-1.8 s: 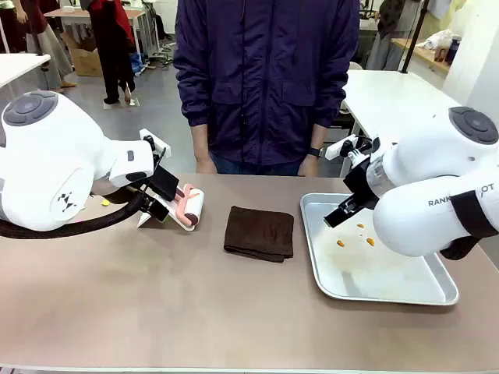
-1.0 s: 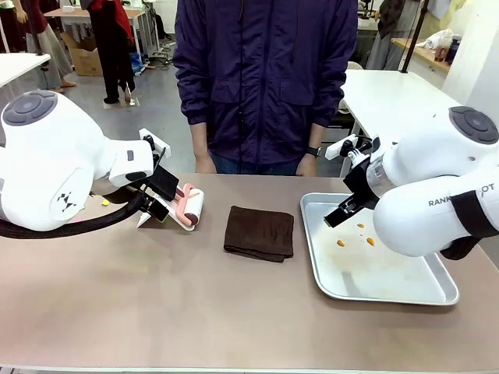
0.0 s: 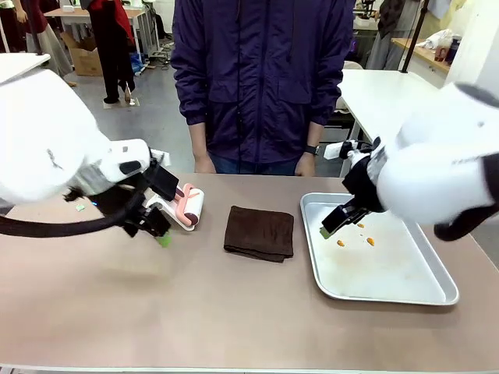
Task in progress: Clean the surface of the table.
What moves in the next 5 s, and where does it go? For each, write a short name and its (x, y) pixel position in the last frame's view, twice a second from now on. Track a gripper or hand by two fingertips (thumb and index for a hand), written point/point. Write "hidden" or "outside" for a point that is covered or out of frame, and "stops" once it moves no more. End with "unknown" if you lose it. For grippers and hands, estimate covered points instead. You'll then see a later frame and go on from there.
robot's left gripper: (168, 244)/(140, 233) (118, 186)/(87, 196) outside outside outside outside (10, 98)/outside (97, 122)/(69, 134) (141, 156)/(113, 164) (145, 162)/(117, 171) (152, 162)/(126, 174)
robot's right gripper: (350, 220)/(323, 233) (390, 209)/(367, 199) (497, 184)/outside outside outside outside (486, 167)/(461, 136) (376, 181)/(339, 166) (316, 211)/(280, 197) (310, 216)/(274, 202) (307, 219)/(271, 208)

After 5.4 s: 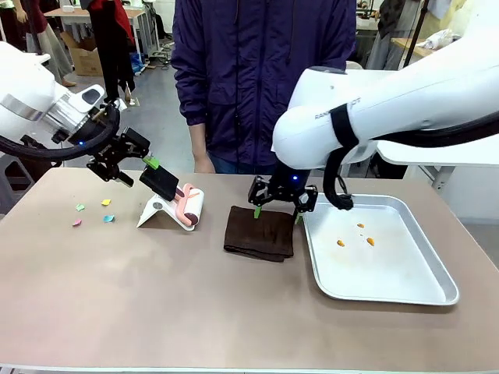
pink lint roller with black handle: (175, 194) (175, 194) (175, 194) (175, 194) (175, 194) (175, 194) (176, 194) (176, 194) (173, 178) (168, 152) (99, 149)
dark brown cloth: (260, 233) (260, 233) (260, 233) (260, 233) (259, 233) (258, 234) (257, 235) (260, 236) (261, 231) (273, 192) (337, 190)
hand on the left: (214, 177)/(209, 187) (216, 177)/(211, 187) (222, 176)/(217, 186) (229, 174)/(223, 185) (226, 173)/(221, 184) (217, 175)/(212, 186) stops
robot's left gripper: (157, 169)/(134, 185) (164, 170)/(142, 187) (167, 171)/(145, 188) (165, 171)/(143, 188) (164, 175)/(149, 188) (162, 179)/(154, 186) (162, 181)/(157, 185) (162, 181)/(157, 184) (159, 168)/(154, 172) (148, 141)/(144, 146) (73, 130)/(72, 138)
robot's right gripper: (290, 222)/(256, 216) (284, 228)/(250, 224) (290, 229)/(257, 225) (295, 235)/(262, 229) (289, 237)/(265, 232) (276, 236)/(267, 234) (271, 239)/(266, 237) (270, 241)/(270, 241) (266, 230)/(266, 230) (265, 183)/(265, 183) (316, 176)/(316, 176)

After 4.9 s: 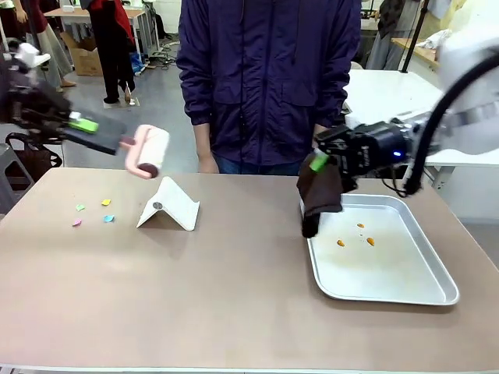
pink lint roller with black handle: (119, 143) (20, 172) (2, 188) (2, 183) stops
dark brown cloth: (320, 189) (409, 193) (470, 202) (467, 208) (465, 211) (465, 211) (465, 211) (465, 211) (465, 211) (430, 197) (405, 206)
hand on the right: outside (299, 179)/(305, 189) (300, 179)/(306, 189) (300, 179)/(306, 189) (300, 179)/(305, 188) (301, 173)/(310, 184) (314, 152)/(339, 170) (316, 153)/(342, 176) stops
robot's left gripper: (98, 131)/(96, 138) outside outside outside outside stops
robot's right gripper: (302, 173)/(302, 173) (399, 172)/(399, 172) (460, 182)/(460, 182) (457, 192)/(457, 192) (457, 192)/(457, 192) (457, 192)/(457, 192) (457, 192)/(457, 192) (457, 192)/(457, 192) (456, 192)/(456, 192) (419, 184)/(419, 184) (392, 191)/(392, 191)

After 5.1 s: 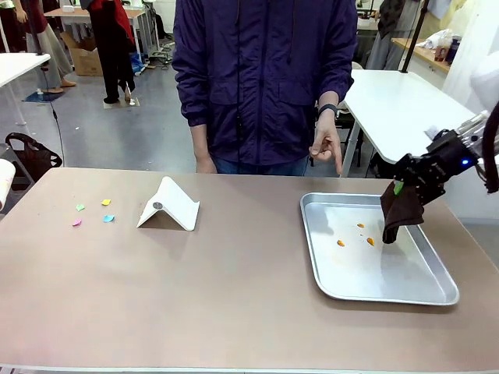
dark brown cloth: (401, 209) (398, 220) (386, 228) (376, 228) (366, 233) (354, 239) (351, 239) (355, 234) (365, 221) (393, 202) (441, 193)
hand on the left: (216, 177)/(211, 187) (215, 177)/(209, 187) (213, 178)/(207, 188) (207, 180)/(202, 190) (203, 182)/(197, 192) (200, 186)/(195, 196) (210, 184)/(205, 194) (228, 178)/(222, 189) (231, 176)/(226, 187) (225, 177)/(220, 187) (223, 178)/(217, 188)
hand on the right: (313, 153)/(339, 175) (311, 154)/(338, 175) (306, 155)/(326, 172) (293, 161)/(290, 166) (300, 177)/(303, 185) (303, 184)/(307, 193) (309, 184)/(312, 193) (316, 181)/(320, 190) (319, 180)/(323, 189) (310, 180)/(315, 189) (305, 180)/(310, 189)
robot's right gripper: (391, 196)/(391, 196) (391, 206)/(391, 206) (372, 222)/(372, 222) (355, 225)/(355, 225) (344, 230)/(344, 230) (327, 239)/(327, 239) (321, 248)/(321, 248) (340, 237)/(340, 237) (358, 215)/(358, 215) (387, 187)/(387, 187) (444, 171)/(444, 171)

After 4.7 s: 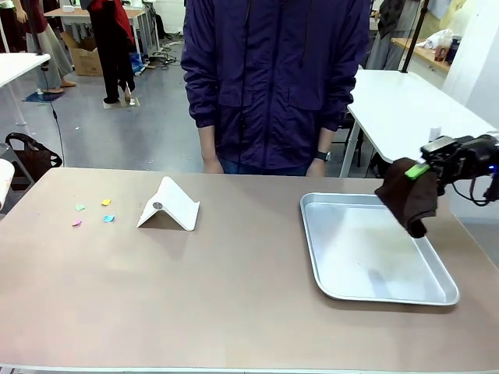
dark brown cloth: (408, 194) (464, 192) (479, 209) (475, 208) (473, 207) (424, 212) (377, 223) (359, 242) (354, 251) (371, 249) (388, 246)
robot's right gripper: (406, 178)/(406, 178) (469, 173)/(469, 173) (479, 189)/(479, 189) (476, 187)/(476, 187) (476, 187)/(476, 187) (435, 193)/(435, 193) (362, 211)/(362, 211) (337, 238)/(337, 238) (343, 252)/(343, 252) (364, 247)/(364, 247) (391, 242)/(391, 242)

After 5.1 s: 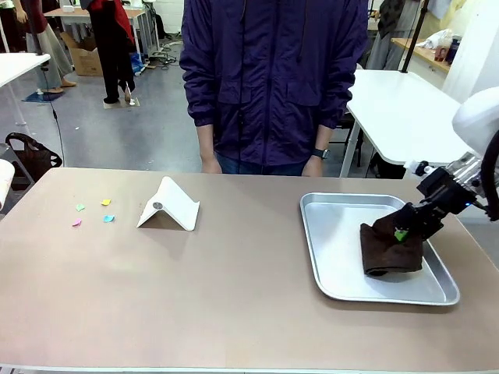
pink lint roller with black handle: (2, 182) (2, 182) (2, 182) (2, 182) (2, 182) (2, 182) (2, 182) (3, 190) (8, 199) (17, 208) (28, 203)
dark brown cloth: (391, 245) (422, 234) (458, 210) (458, 210) (458, 210) (457, 213) (452, 213) stops
robot's right gripper: (396, 241)/(396, 241) (410, 220)/(410, 220) (457, 193)/(457, 193) (457, 193)/(457, 193) (457, 193)/(457, 193) (465, 193)/(465, 193) (457, 195)/(457, 195) stops

